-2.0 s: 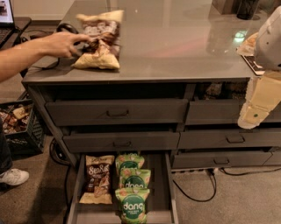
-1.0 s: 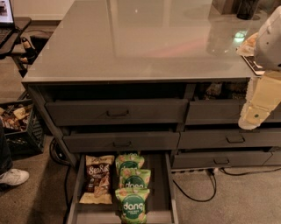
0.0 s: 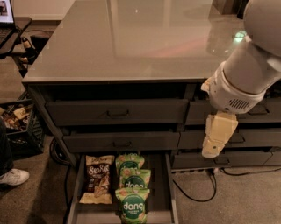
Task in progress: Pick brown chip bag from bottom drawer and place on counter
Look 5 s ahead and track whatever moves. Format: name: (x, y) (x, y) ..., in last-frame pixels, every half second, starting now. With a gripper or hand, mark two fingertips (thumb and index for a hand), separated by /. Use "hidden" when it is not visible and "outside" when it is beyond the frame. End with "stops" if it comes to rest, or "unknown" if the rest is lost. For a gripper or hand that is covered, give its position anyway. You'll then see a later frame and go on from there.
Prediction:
robot gripper: (209, 155)/(208, 148) (204, 160)/(203, 153) (178, 179)/(178, 172) (154, 195)/(154, 188) (142, 201)/(143, 193) (130, 204)/(132, 196) (121, 204)/(122, 196) (109, 206)/(110, 199) (97, 203)/(98, 196) (98, 204)/(98, 196) (101, 201)/(98, 194)

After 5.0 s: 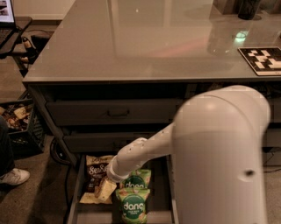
robot gripper: (101, 201)/(98, 194) (102, 200)/(98, 193) (100, 200)/(97, 193) (98, 198)/(96, 191) (96, 196)/(96, 188) (96, 195)/(96, 186) (97, 195)/(96, 186) (98, 194)/(96, 186) (98, 194)/(97, 185) (98, 193)/(97, 185) (97, 192)/(97, 185)
human hand: outside outside outside outside outside outside (8, 146)/(1, 154) (13, 145)/(4, 153) (17, 146)/(6, 154) (13, 151)/(5, 158) (6, 153)/(7, 159)

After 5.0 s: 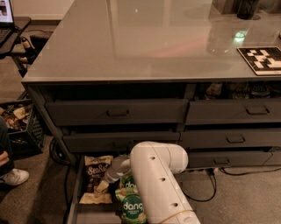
brown chip bag: (97, 180) (97, 180) (97, 181) (96, 183) (95, 185) (95, 187) (95, 188) (94, 188) (92, 187) (89, 186) (86, 179)
robot gripper: (97, 192)/(97, 185) (97, 190)/(97, 186) (97, 190)/(97, 186) (97, 190)/(96, 187) (97, 191)/(96, 187) (96, 192)/(96, 188) (95, 193)/(96, 189) (93, 192)/(94, 188) (91, 191)/(91, 188) (87, 190)/(88, 187) (84, 183)/(85, 180)

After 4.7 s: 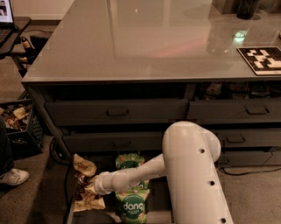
brown chip bag: (87, 184) (85, 176) (84, 170) (86, 164) (89, 152) (91, 143) (93, 135) (94, 128) (94, 125) (96, 112) (95, 102)
robot gripper: (86, 189)/(86, 185) (83, 180)/(84, 177) (82, 176)/(83, 172) (84, 171)/(85, 166) (86, 160)/(89, 155) (89, 153)/(91, 148) (91, 146)/(93, 140) (92, 140)/(95, 134) (91, 138)/(94, 132) (93, 127)/(97, 122) (92, 118)/(96, 113)

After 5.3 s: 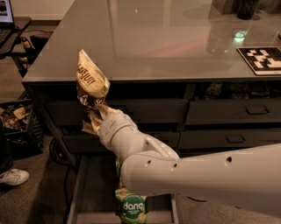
brown chip bag: (94, 95) (91, 80) (88, 68) (86, 59) (85, 53) (92, 32) (99, 15) (102, 15) (98, 33) (96, 39) (94, 39)
robot gripper: (91, 112)/(95, 108) (89, 93)/(94, 88) (88, 80)/(92, 75) (86, 72)/(91, 67) (85, 66)/(90, 61) (91, 43)/(96, 38) (97, 24)/(101, 19) (99, 22)/(103, 17) (96, 35)/(100, 29) (96, 42)/(100, 36) (94, 43)/(98, 37)

